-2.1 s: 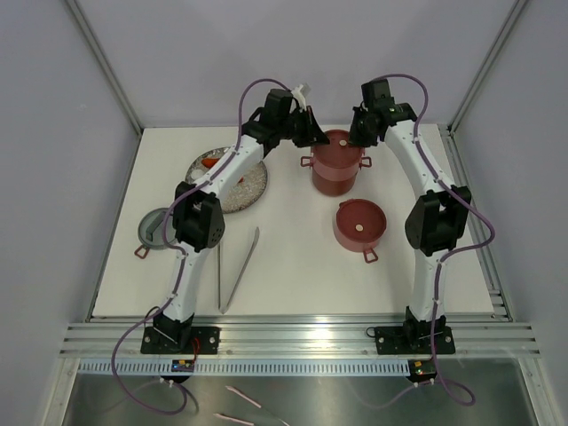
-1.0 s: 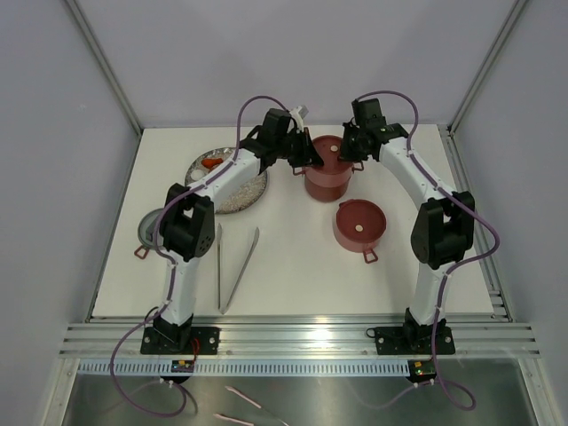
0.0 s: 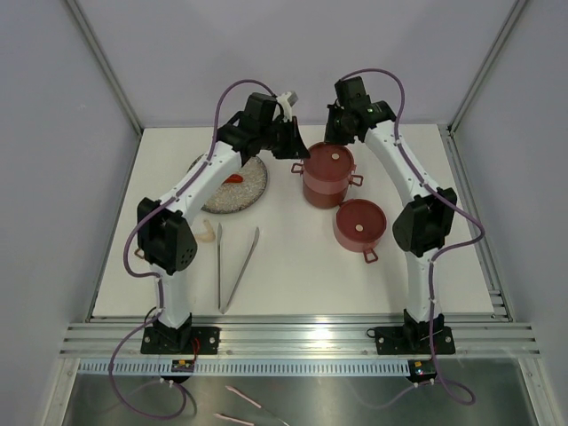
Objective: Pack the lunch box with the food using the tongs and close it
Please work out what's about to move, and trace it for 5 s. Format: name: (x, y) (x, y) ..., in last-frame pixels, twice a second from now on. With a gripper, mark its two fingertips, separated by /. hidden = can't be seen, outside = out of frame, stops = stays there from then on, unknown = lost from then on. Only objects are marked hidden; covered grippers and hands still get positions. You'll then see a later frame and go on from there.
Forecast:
red lunch box tier without handles: (325, 185) (324, 186) (310, 201) stops
red lunch box tier with handles: (328, 169) (326, 169) (312, 184) stops
red lunch box tier with handles: (359, 226) (359, 226) (359, 226) (359, 226) (359, 224) (361, 218) (363, 215) (363, 215) (363, 216) (364, 219) (370, 222)
robot's left gripper: (309, 155)/(309, 155) (289, 160)/(289, 160) (287, 163)/(287, 163) (272, 157)/(272, 157) (268, 155)/(268, 155) (269, 160)/(269, 160) stops
robot's right gripper: (327, 143)/(327, 143) (342, 148)/(342, 148) (336, 162)/(338, 162) (384, 180)/(405, 190) (365, 241)/(378, 256) (365, 231)/(372, 242) (370, 229)/(376, 242) (374, 224)/(381, 239) (374, 227)/(377, 233) (379, 230)/(381, 236) (387, 230)/(390, 236)

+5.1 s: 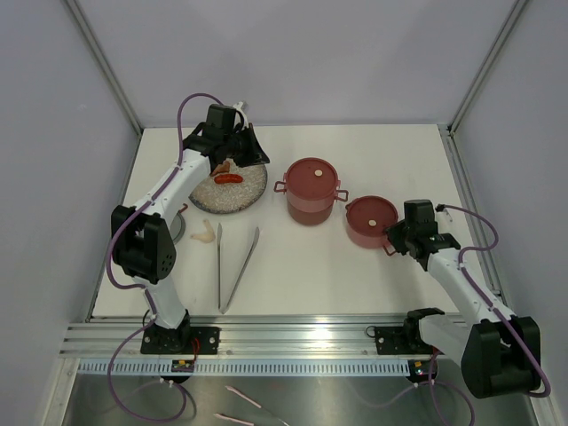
red lunch box tier with handles: (371, 223) (373, 219) (351, 240) (327, 255) (316, 257) (315, 257) (314, 256) (314, 246) (315, 211) (315, 174) (312, 166)
robot's left gripper: (268, 160)/(268, 160) (271, 159)/(271, 159) (283, 203)/(284, 203) (265, 249)/(284, 248) (273, 259)/(291, 258) (285, 248)/(296, 246) (291, 246)/(296, 245) (291, 240)/(296, 239) (291, 199)/(296, 198) (287, 165)/(293, 164) (288, 157)/(293, 155)
robot's right gripper: (387, 231)/(390, 236) (389, 227)/(392, 233) (373, 242)/(378, 247) (344, 259)/(349, 261) (338, 257)/(343, 258) (338, 256)/(343, 258) (338, 255)/(342, 257) (339, 248)/(343, 250) (345, 209)/(349, 210) (342, 174)/(346, 175) (339, 162)/(343, 163)

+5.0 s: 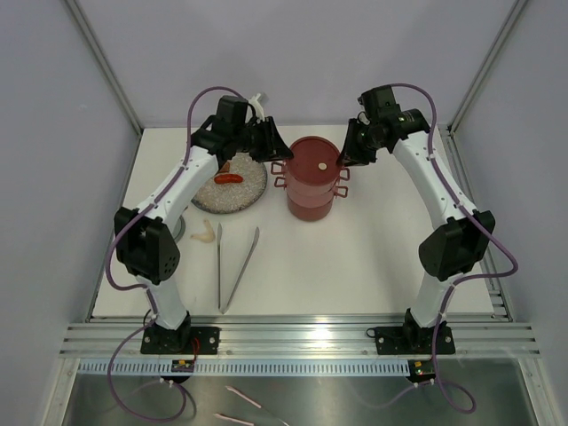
red lunch box tier with handles: (311, 181) (311, 181) (311, 181) (311, 181) (310, 180) (306, 183) (305, 186) (303, 188) stops
red lunch box tier with handles: (312, 166) (313, 166) (313, 166) (312, 166) (312, 165) (308, 167) (307, 170) (305, 172) stops
robot's left gripper: (288, 157)/(293, 155) (290, 158)/(295, 156) (289, 154)/(293, 153) (288, 153)/(293, 151) (288, 154)/(292, 153) (282, 161)/(287, 160) (276, 170)/(294, 167) (254, 175)/(278, 174) (206, 200)/(233, 194) (191, 234)/(200, 229) (194, 241)/(210, 228)
robot's right gripper: (339, 162)/(343, 163) (340, 162)/(344, 163) (338, 162)/(342, 164) (337, 163)/(341, 164) (336, 163)/(340, 164) (333, 157)/(337, 158) (331, 160)/(344, 163) (333, 154)/(356, 159) (334, 153)/(357, 158) (330, 158)/(353, 163) (326, 159)/(349, 164)

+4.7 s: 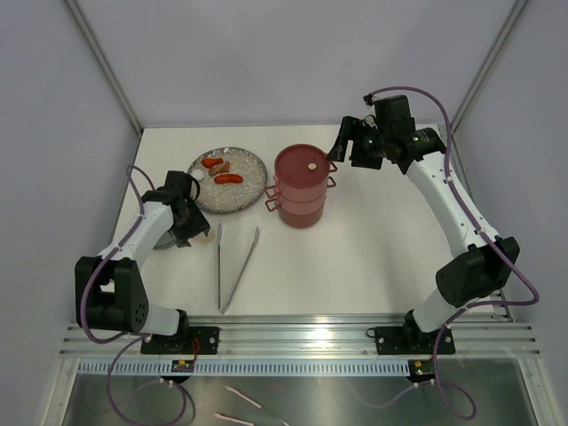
beige spoon head: (204, 237) (204, 237) (203, 238) (202, 239) hidden hidden (286, 171) (294, 168) (297, 166) stops
robot's left gripper: (190, 243)/(204, 234) (195, 240)/(211, 226) (199, 244)/(211, 232) (201, 244)/(208, 237) (190, 238)/(198, 233) (231, 162)/(242, 162) (281, 172)/(291, 175) (290, 170)/(300, 172) (291, 168)/(308, 172) (265, 164)/(280, 165) (208, 234)/(222, 229)
robot's right gripper: (329, 158)/(351, 163) (326, 160)/(348, 165) (325, 161)/(347, 166) (324, 161)/(346, 166) (324, 161)/(346, 167) (345, 154)/(368, 163) (357, 159)/(379, 171) (356, 161)/(378, 173) (355, 161)/(376, 173) stops

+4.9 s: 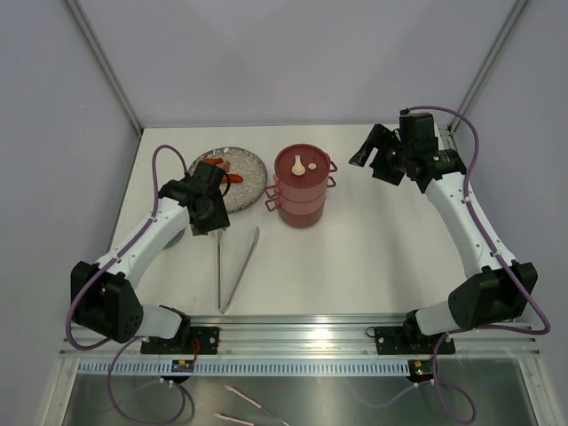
beige spoon handle: (209, 228) (209, 228) (209, 228) (206, 225) hidden hidden (292, 151) (308, 158) (307, 161) (306, 164) (305, 166)
robot's left gripper: (208, 231)/(223, 227) (200, 235)/(209, 230) (204, 232)/(215, 226) (208, 229)/(209, 228) (196, 213)/(197, 213) (249, 151)/(250, 151) (296, 161)/(297, 161) (306, 160)/(311, 160) (302, 159)/(311, 158) (234, 153)/(243, 150) (164, 225)/(171, 219)

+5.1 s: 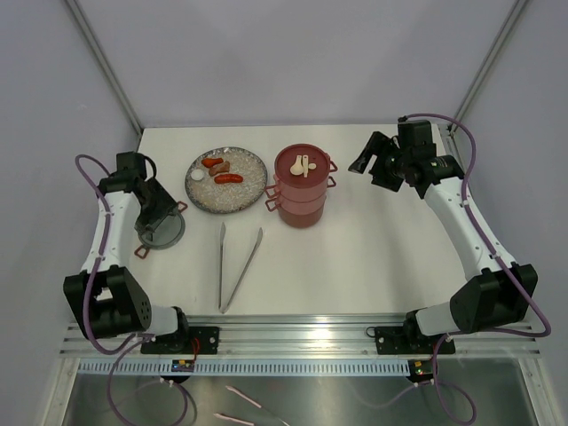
grey transparent lid with red clasps: (162, 228) (162, 228) (169, 231) (174, 233) (173, 223) (189, 189) (253, 142) (279, 137) (290, 146) (298, 153) (298, 153)
robot's left gripper: (155, 229)/(172, 215) (144, 222)/(171, 209) (159, 233)/(182, 220) (173, 233)/(186, 224) (175, 232)/(178, 230) (173, 160)/(180, 159) (243, 126)/(248, 128) (280, 146)/(284, 149) (285, 148)/(289, 151) (290, 151)/(294, 154) (290, 151)/(294, 154)
robot's right gripper: (351, 168)/(373, 180) (349, 169)/(369, 180) (347, 170)/(367, 181) (345, 171)/(366, 181) (345, 171)/(366, 182) (345, 171)/(366, 182) (346, 156)/(365, 169) (350, 141)/(367, 155) (346, 144)/(363, 158) (342, 124)/(355, 139) (333, 113)/(341, 126)

